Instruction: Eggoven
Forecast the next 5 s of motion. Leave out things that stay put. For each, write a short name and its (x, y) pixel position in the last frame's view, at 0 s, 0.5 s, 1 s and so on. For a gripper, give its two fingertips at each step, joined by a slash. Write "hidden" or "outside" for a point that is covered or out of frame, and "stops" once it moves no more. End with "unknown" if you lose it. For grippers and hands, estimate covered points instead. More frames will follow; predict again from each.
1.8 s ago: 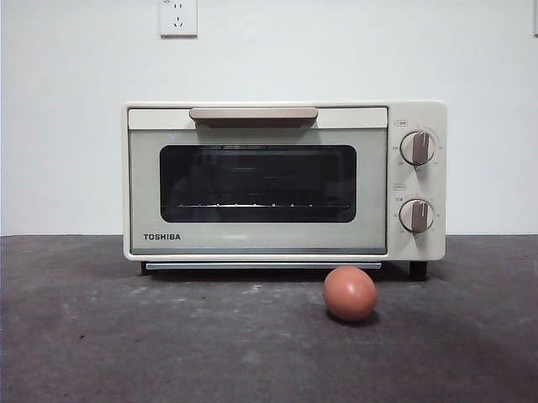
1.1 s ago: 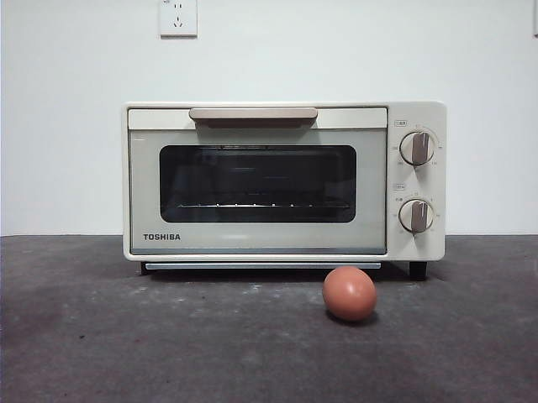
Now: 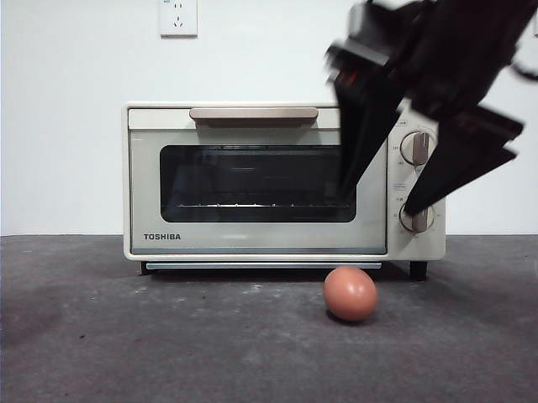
brown egg: (350, 294) (350, 294) (349, 294) (348, 295) (351, 218) (420, 50) hidden hidden hidden hidden hidden
oven door with glass window: (258, 181) (258, 181) (258, 181) (258, 181) (258, 181) (258, 181) (258, 181) (258, 181) (258, 181) (257, 183) (253, 227)
left gripper: outside outside outside outside outside (157, 26)/(161, 20) (208, 67)/(212, 62) (233, 104)/(238, 100) (250, 110)/(254, 106) (271, 119)/(276, 114) (281, 115)/(288, 109)
right gripper: (343, 198)/(407, 212) (311, 282)/(374, 289) (315, 291)/(372, 292) (316, 297)/(370, 294) (320, 218)/(375, 216) (385, 45)/(448, 56) outside outside outside outside outside

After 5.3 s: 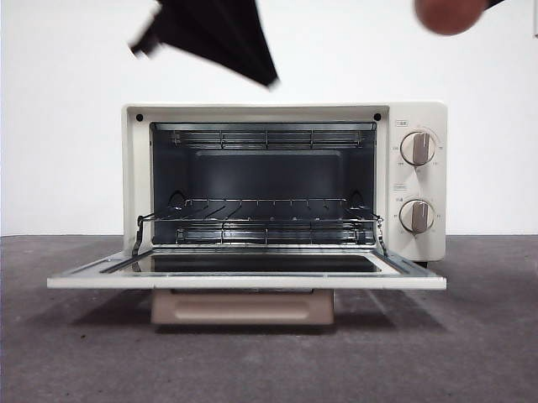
brown egg: (450, 2) (338, 135) (327, 186) (326, 196) (327, 197) (327, 197) (327, 197) (327, 197) (329, 191) (320, 190) (319, 189)
oven door with glass window: (250, 271) (250, 271) (250, 271) (250, 271) (250, 271) (250, 271) (250, 271) (250, 271) (253, 250) (260, 180) (258, 181)
left gripper: (270, 86)/(277, 81) (83, 49)/(89, 43) (16, 55)/(26, 47) (9, 48)/(20, 39) (9, 48)/(20, 39) (29, 112)/(38, 104) (63, 219)/(67, 212) (94, 297)/(100, 291) (106, 278)/(110, 270) (142, 165)/(144, 159) (145, 111)/(146, 106)
right gripper: (417, 0)/(479, 8) (312, 129)/(361, 131) (304, 181)/(347, 183) (303, 193)/(346, 195) (301, 187)/(347, 191) outside outside outside outside outside outside

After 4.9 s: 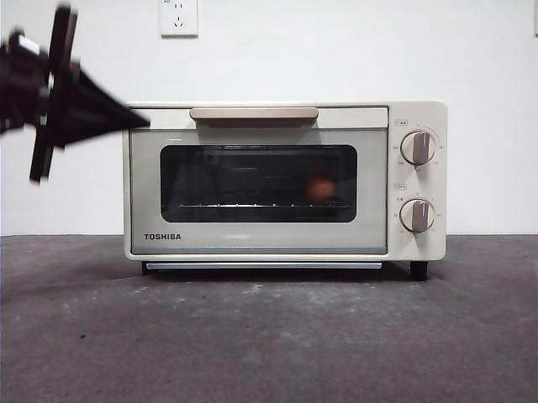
left gripper: (148, 126)/(149, 121) (110, 57)/(112, 51) (55, 12)/(57, 7) (36, 3)/(40, 0) (37, 5)/(40, 1) outside outside outside outside outside outside
right gripper: outside outside (458, 19)/(471, 30) (457, 30)/(463, 37) (461, 31)/(467, 38) (461, 31)/(467, 38) (461, 31)/(467, 38) (461, 31)/(467, 38) (461, 31)/(467, 38) (461, 31)/(467, 38) outside

